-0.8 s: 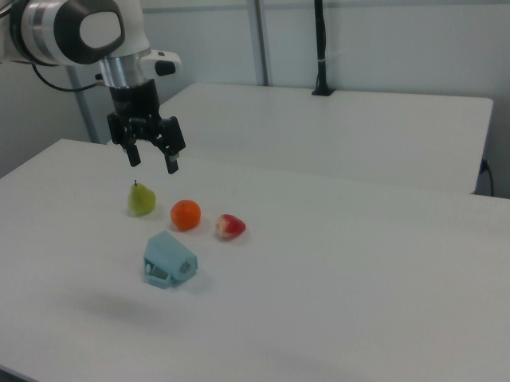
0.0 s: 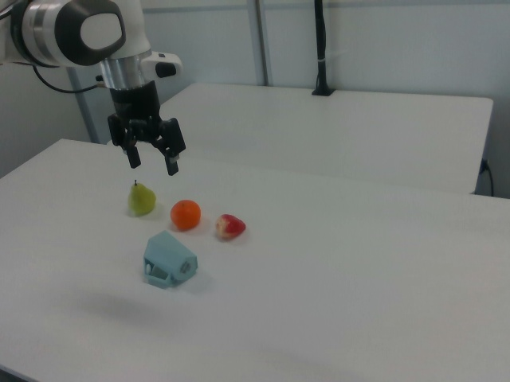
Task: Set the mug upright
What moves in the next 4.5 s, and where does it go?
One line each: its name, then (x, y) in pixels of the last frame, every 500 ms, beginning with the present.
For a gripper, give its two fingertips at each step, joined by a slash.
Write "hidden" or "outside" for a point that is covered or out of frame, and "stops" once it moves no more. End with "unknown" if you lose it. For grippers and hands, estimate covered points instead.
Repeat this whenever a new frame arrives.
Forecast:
light blue mug: (170, 259) (170, 259) (170, 259) (170, 259) (170, 259) (162, 253) (154, 246) (146, 240) (138, 239) (130, 237)
black gripper: (135, 166)/(173, 174) (128, 190)/(155, 186) (128, 211)/(150, 202) (139, 230)/(160, 224) (151, 249)/(170, 245) (148, 242)/(166, 240) (144, 236)/(162, 235) (141, 230)/(159, 231) (135, 232)/(154, 233) (129, 233)/(150, 235)

